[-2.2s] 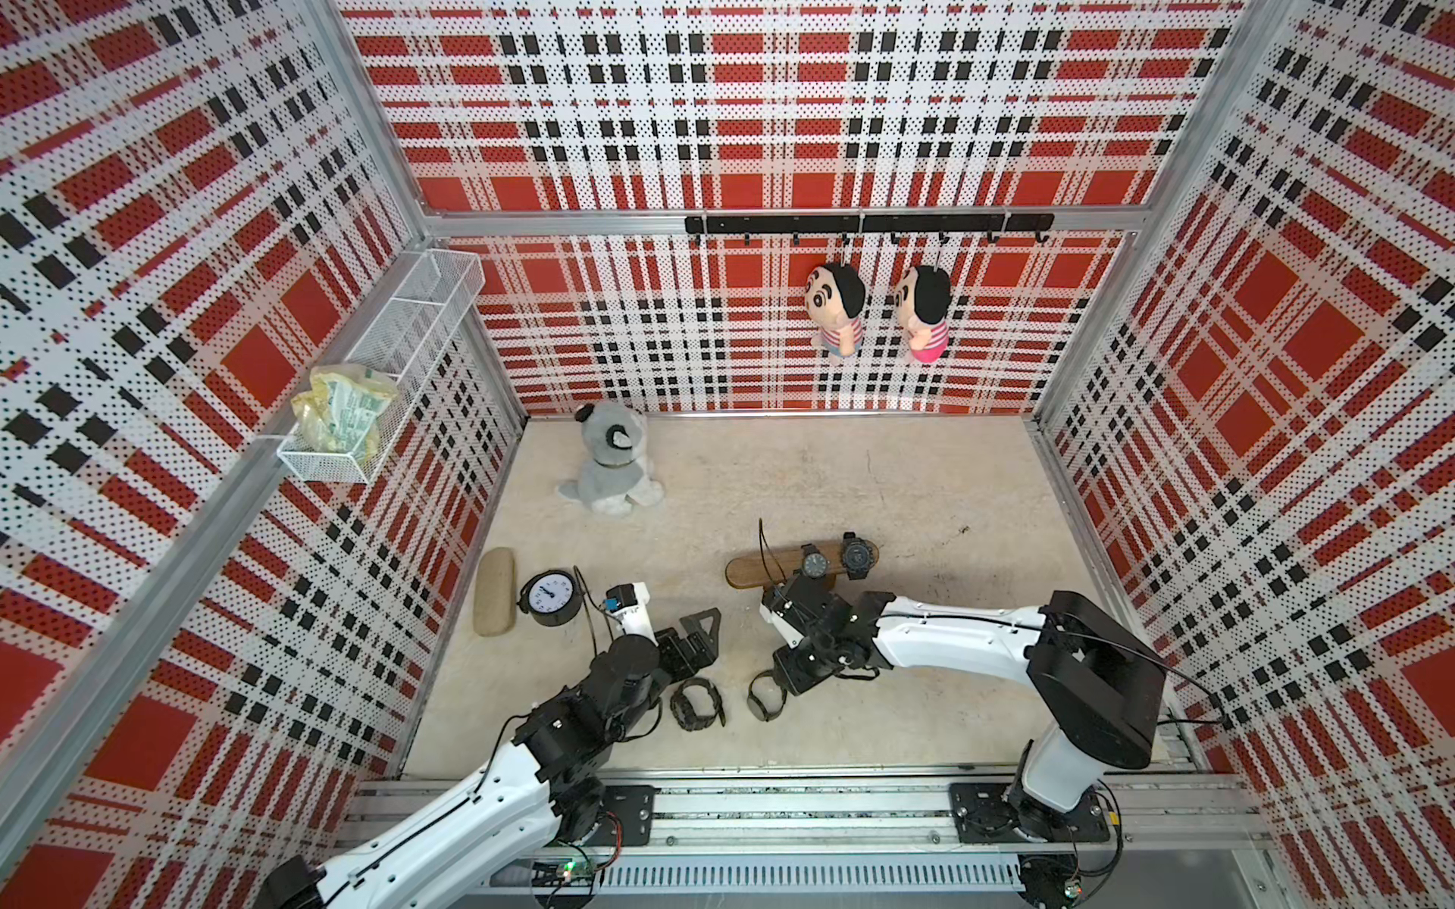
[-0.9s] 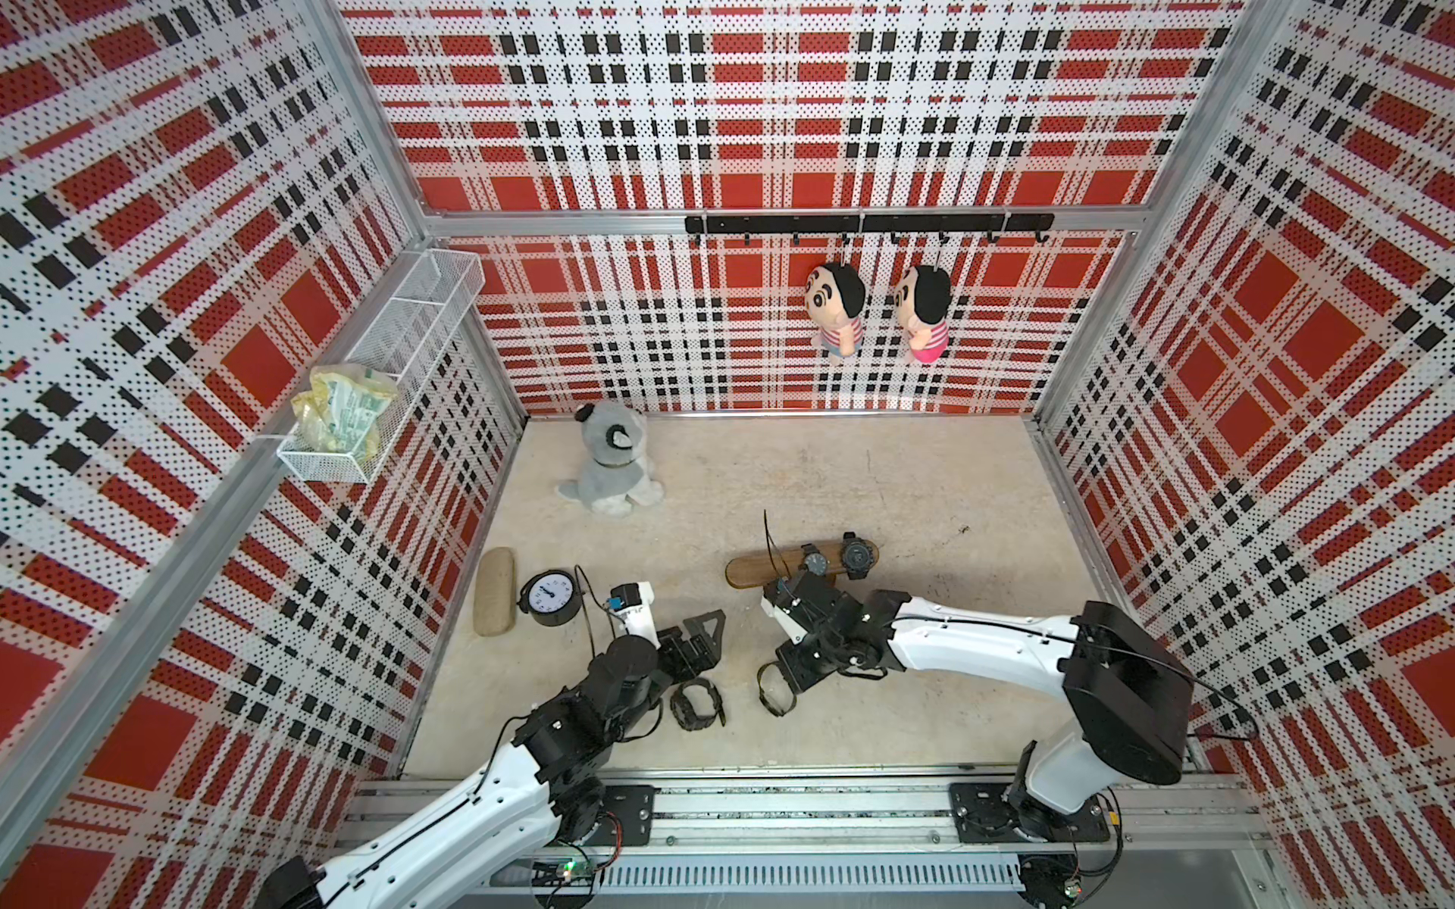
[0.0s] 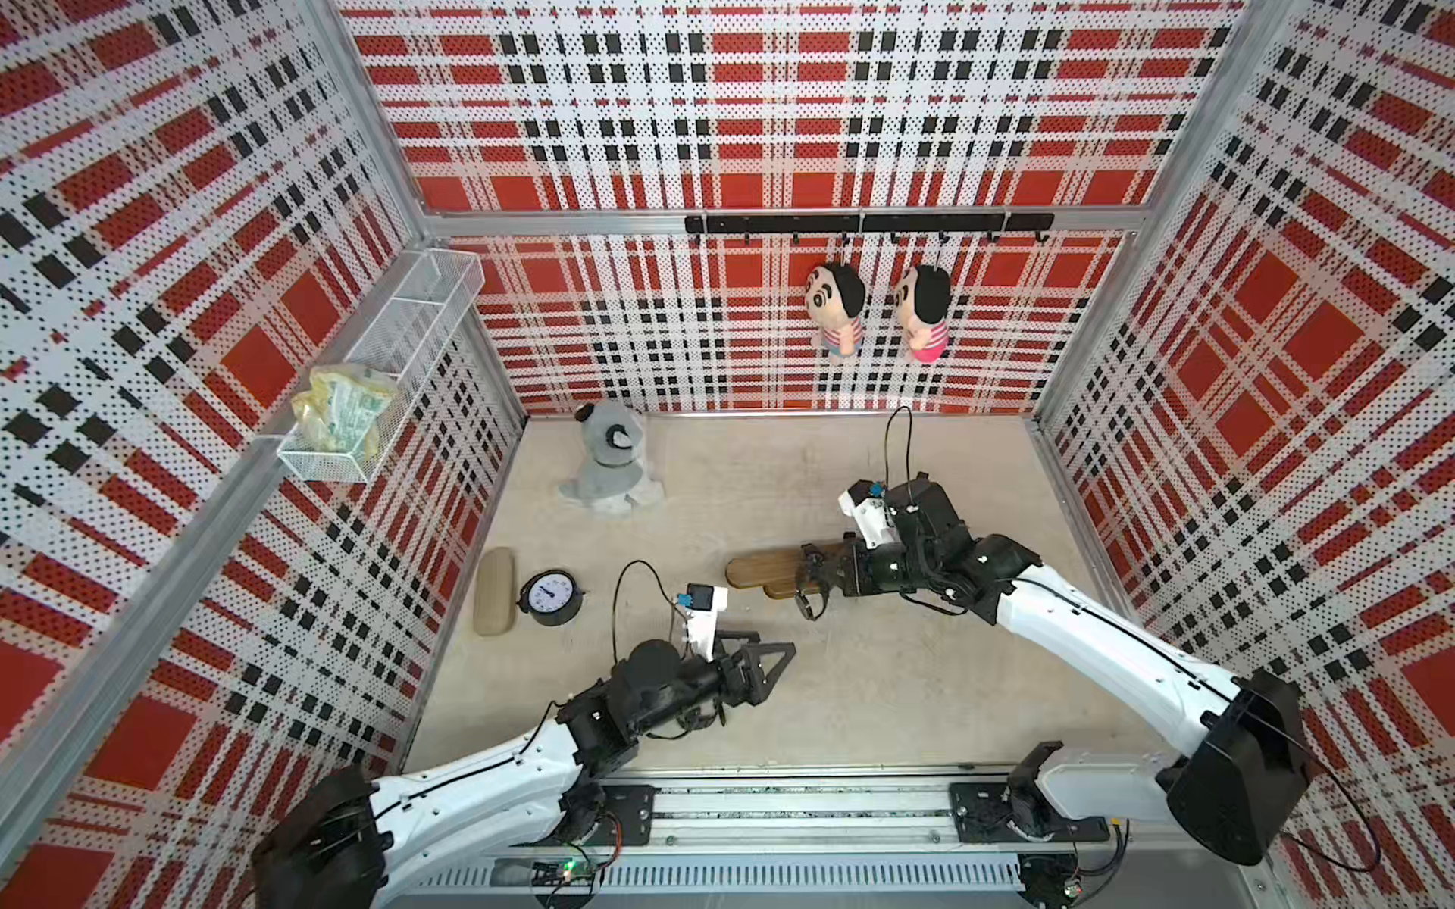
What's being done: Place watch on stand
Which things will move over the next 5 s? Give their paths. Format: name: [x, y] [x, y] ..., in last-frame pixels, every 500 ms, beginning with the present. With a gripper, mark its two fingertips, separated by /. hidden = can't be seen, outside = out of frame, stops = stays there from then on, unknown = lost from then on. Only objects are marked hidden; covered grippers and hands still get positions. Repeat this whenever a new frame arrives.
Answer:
slim black watch: [812, 589] [810, 589] [809, 589] [809, 589] [811, 589] [763, 587] hidden hidden hidden hidden hidden
robot's left gripper: [758, 636]/[793, 649] [787, 620]/[812, 633] [801, 613]/[820, 622] [802, 610]/[817, 616] [807, 607]/[817, 611] [759, 593]/[774, 591] [693, 592]/[715, 583] [695, 583]/[718, 575] [716, 575]/[739, 568] [736, 571]/[758, 565] [755, 562]/[778, 557]
robot's right gripper: [821, 573]/[823, 573] [818, 575]/[819, 575] [818, 577]/[820, 577] [818, 579]/[819, 579] [819, 580]/[820, 580] [846, 577]/[888, 569] [868, 583]/[912, 572] [875, 592]/[918, 581] [873, 602]/[915, 591] stops

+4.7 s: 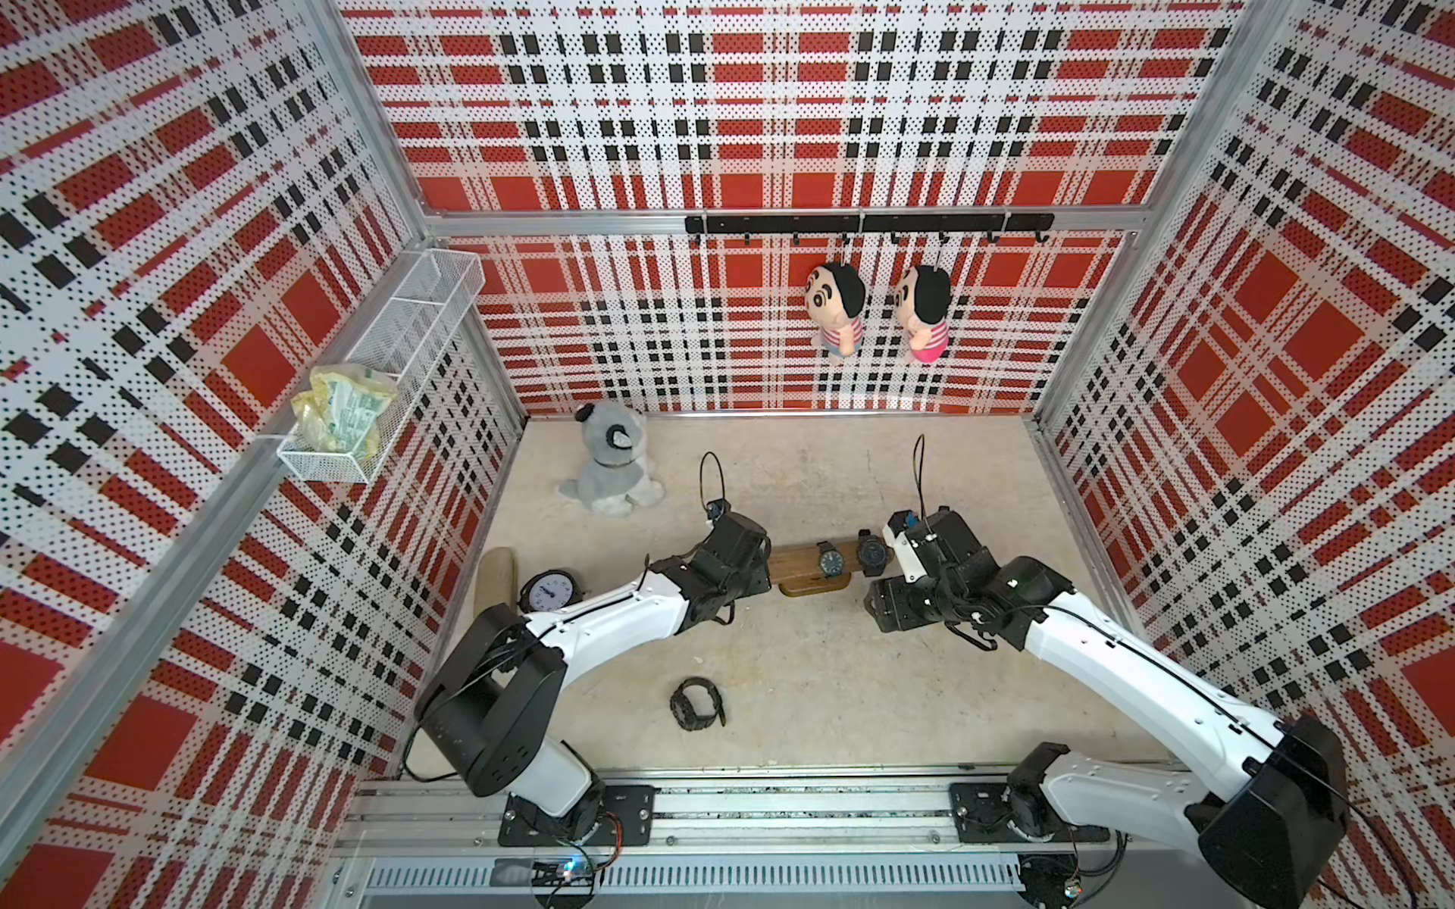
chunky black watch: [698, 704] [698, 704] [698, 704] [698, 704] [698, 704] [698, 704] [698, 704] [698, 704] [698, 704] [702, 704] [734, 671]
robot's left gripper: [741, 571]/[764, 565] [759, 562]/[783, 558] [758, 568]/[794, 562] [750, 563]/[800, 555] [729, 554]/[785, 543] [680, 580]/[737, 563] [645, 605]/[701, 581] [634, 624]/[688, 597] [619, 625]/[668, 591] stops
robot's right gripper: [868, 603]/[909, 594] [867, 610]/[908, 600] [867, 612]/[908, 603] [867, 613]/[907, 603] [863, 615]/[902, 606] [806, 649]/[840, 635] [751, 672]/[783, 655] [735, 687]/[764, 671] [712, 704]/[737, 688] [712, 701]/[722, 694] [755, 672]/[759, 671]

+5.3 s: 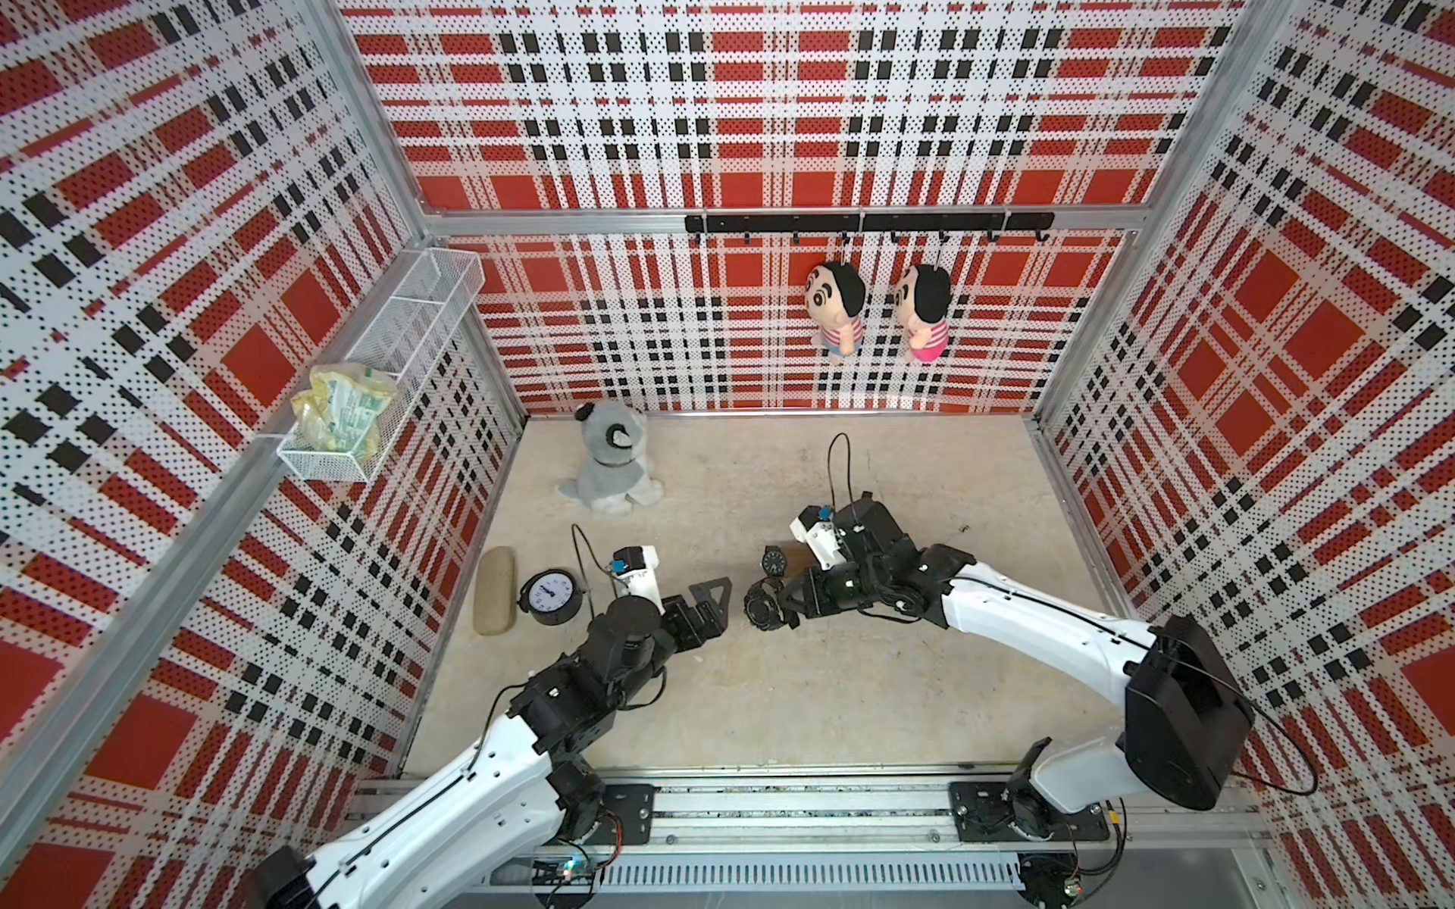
chunky black watch: [771, 604] [780, 602] [783, 599] [784, 598] [784, 598] [784, 598] [784, 598] [744, 577] [730, 572] [740, 570] [752, 564]
robot's left gripper: [683, 599]/[729, 584] [732, 598]/[778, 598] [748, 601]/[782, 596] [764, 602]/[791, 597] [767, 601]/[787, 596] [762, 603]/[788, 596] [766, 602]/[787, 597] [739, 590]/[763, 583] [705, 582]/[733, 572] [718, 570]/[747, 562] [730, 566]/[759, 560]
robot's right gripper: [779, 602]/[782, 602] [789, 597]/[793, 596] [795, 594]/[798, 594] [795, 591]/[798, 591] [796, 592]/[799, 592] [795, 594]/[799, 593] [793, 594]/[797, 593] [797, 589]/[822, 584] [850, 581]/[874, 579] stops

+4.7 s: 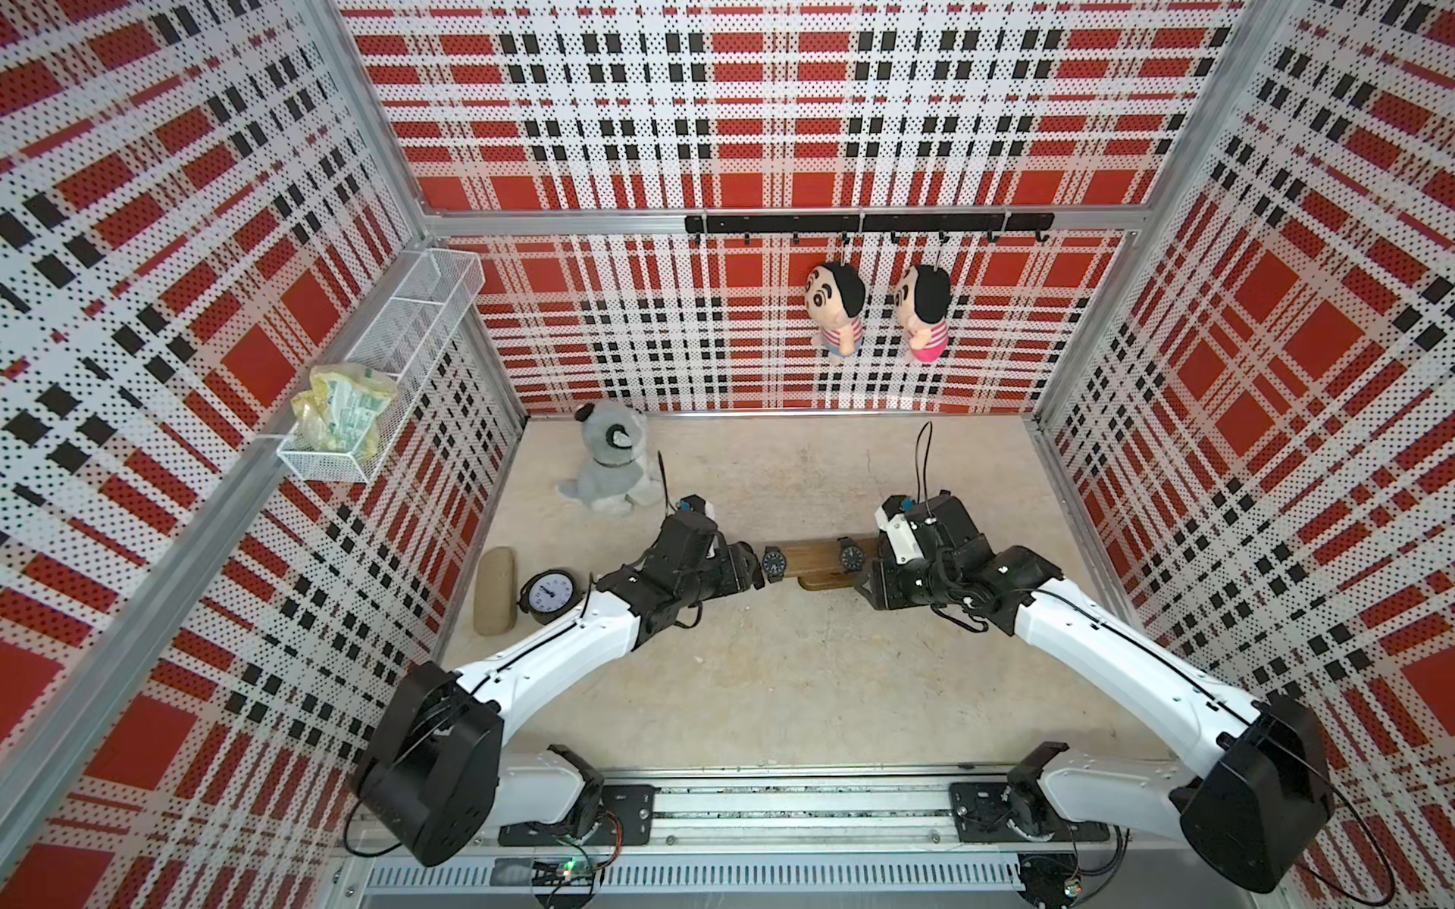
slim black watch: [775, 561] [783, 561] [794, 559] [806, 559] [812, 559] [823, 557] [827, 557] [827, 557] [827, 557] [836, 552] [841, 550]
chunky black watch: [746, 566] [757, 562] [769, 559] [782, 556] [791, 555] [799, 556] [790, 551] [747, 544] [763, 553] [788, 557] [801, 555]
wooden watch stand: [837, 559] [839, 559] [845, 559] [853, 557] [855, 557] [857, 557] [857, 557] [857, 557] [857, 557] [867, 555] [873, 554]
grey-faced watch: [850, 554] [852, 554] [859, 554] [867, 552] [869, 552] [870, 552] [871, 552] [871, 552] [871, 552] [881, 551] [887, 550]
robot's left gripper: [723, 568]/[752, 561] [734, 565]/[764, 559] [751, 562]/[780, 557] [764, 554]/[794, 550] [770, 556]/[800, 554] [784, 558]/[814, 557] [784, 554]/[814, 553] [723, 545]/[754, 540] [725, 569]/[757, 565] [769, 559]/[801, 559] [777, 552]/[809, 553]

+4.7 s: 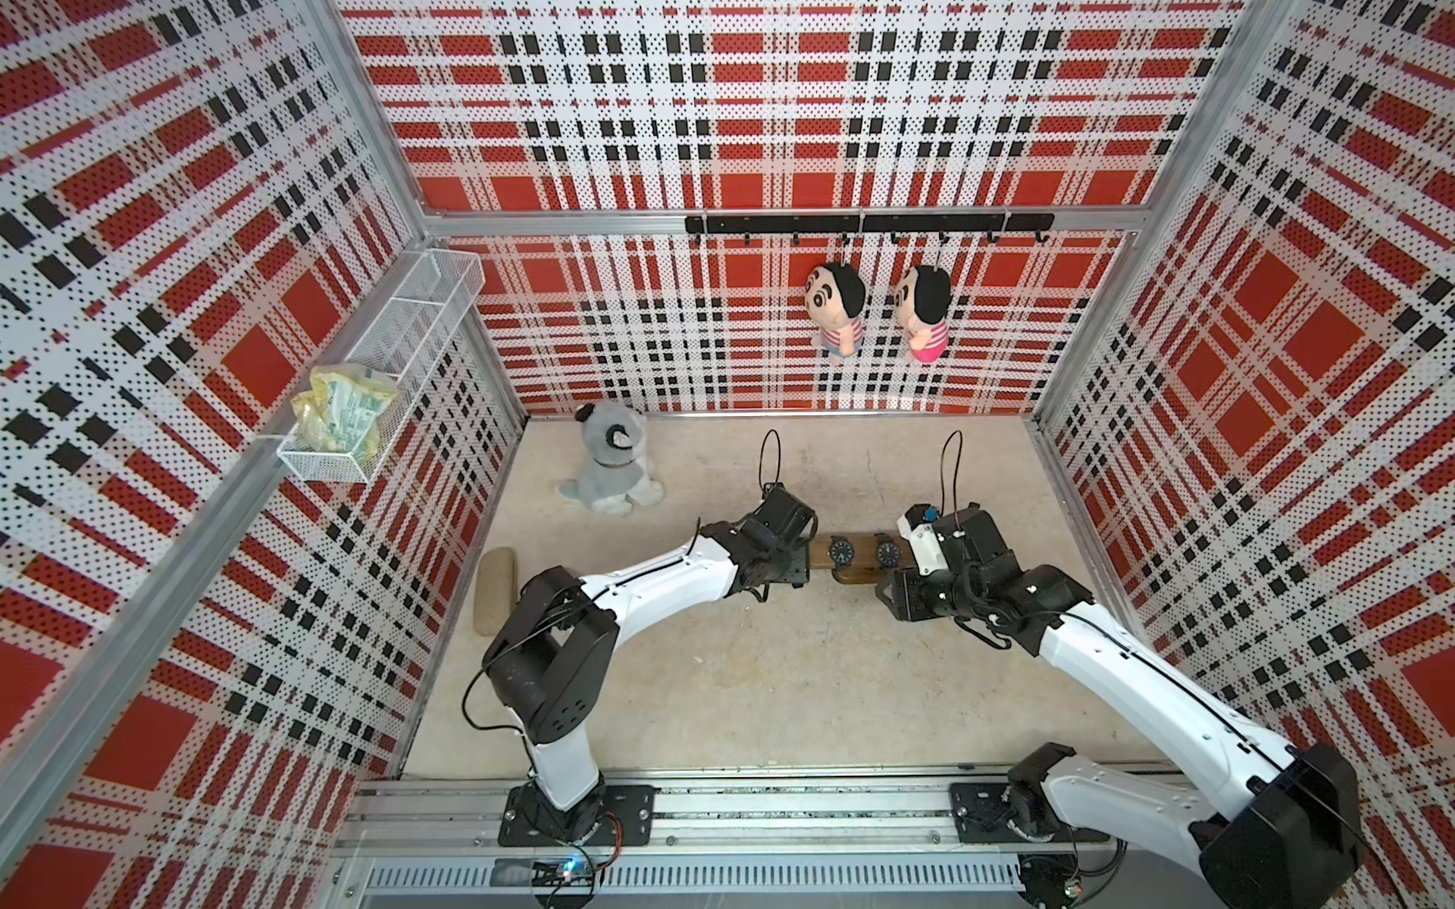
robot's left gripper: [773, 560]/[805, 560] [780, 550]/[812, 551] [783, 547]/[815, 549] [795, 549]/[827, 550] [799, 545]/[841, 548] [795, 542]/[840, 542] [780, 544]/[806, 541] [775, 557]/[798, 555] [782, 554]/[804, 552] [794, 551]/[814, 549] [750, 519]/[801, 514]

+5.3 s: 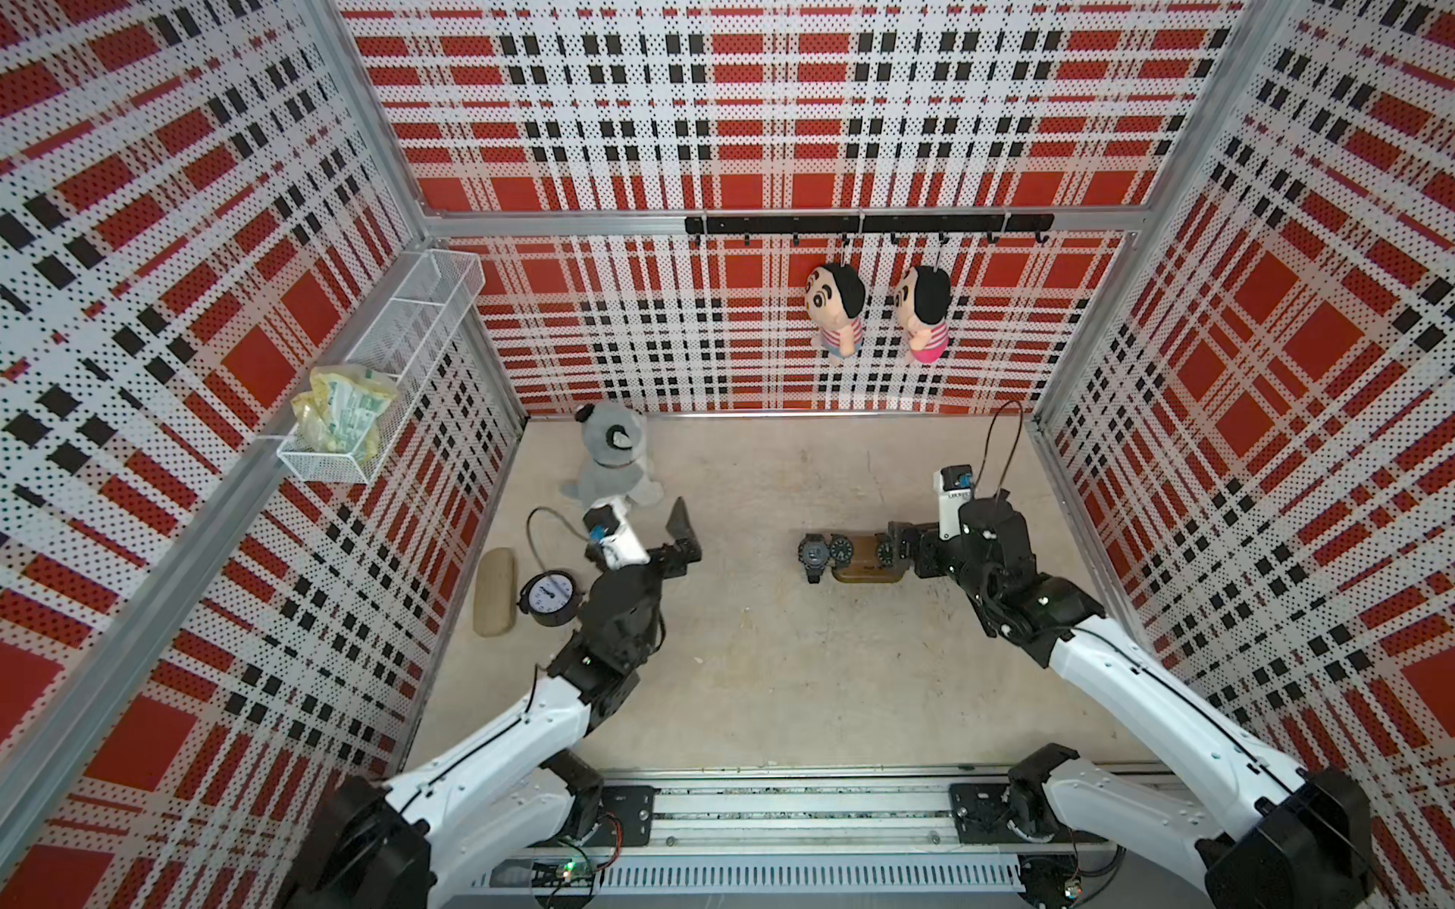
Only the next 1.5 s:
robot's left gripper: [621, 513]/[680, 500] [510, 574]/[562, 539] [505, 568]/[559, 535] [538, 561]/[596, 541]
robot's right gripper: [893, 525]/[951, 519] [1011, 510]/[1069, 530] [970, 530]/[1024, 536] [962, 535]/[1017, 538]

